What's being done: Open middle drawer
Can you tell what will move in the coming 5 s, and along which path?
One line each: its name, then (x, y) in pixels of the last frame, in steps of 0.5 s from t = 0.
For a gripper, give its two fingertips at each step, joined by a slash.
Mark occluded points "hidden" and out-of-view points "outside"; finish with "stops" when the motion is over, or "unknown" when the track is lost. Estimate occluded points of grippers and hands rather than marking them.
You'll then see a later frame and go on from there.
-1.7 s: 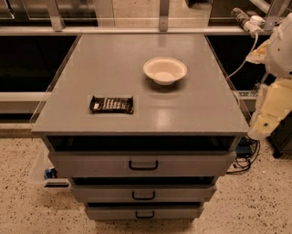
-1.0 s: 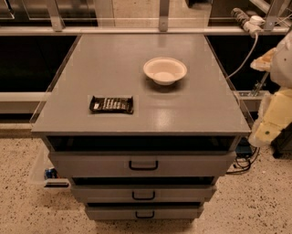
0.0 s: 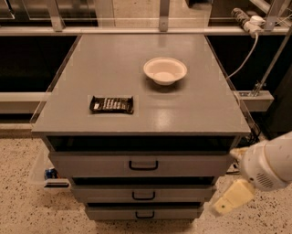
robot gripper with yellow fingers: (213, 212)/(231, 152) (209, 219)/(231, 160) (204, 228)/(228, 181) (193, 232)/(221, 198) (190, 224)/(208, 202) (194, 215)/(200, 207) (195, 211)/(198, 207) (190, 201)/(193, 197) (188, 204)/(191, 200) (185, 206)/(188, 201) (183, 203)/(186, 199)

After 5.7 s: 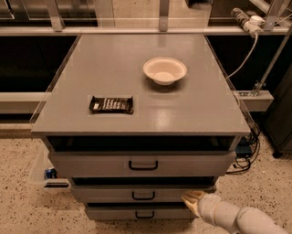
gray drawer with black handle: (143, 191) (143, 191) (143, 191) (143, 191) (143, 191) (143, 191) (143, 192) (143, 193) (143, 194) (143, 195) (143, 198)
robot gripper with yellow fingers: (182, 197)/(184, 193) (181, 189)/(182, 185) (180, 182)/(182, 178) (179, 178)/(182, 174) (179, 179)/(182, 175) (178, 176)/(180, 173) (177, 177)/(180, 174) (177, 180)/(180, 177) (177, 182)/(180, 178) (178, 185)/(180, 181) (179, 188)/(181, 184)

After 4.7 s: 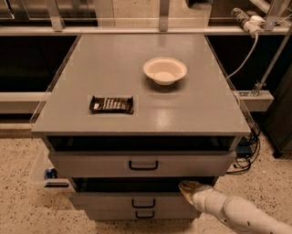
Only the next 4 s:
gray drawer with black handle: (143, 196) (143, 198) (143, 201) (143, 203) (143, 206) (143, 208) stops
robot gripper with yellow fingers: (178, 186)/(181, 182) (179, 189)/(182, 185) (180, 192)/(182, 189) (182, 199)/(184, 195) (183, 203)/(185, 200) (184, 210)/(186, 206) (191, 210)/(193, 207) (195, 203)/(197, 200) (198, 197)/(201, 193)

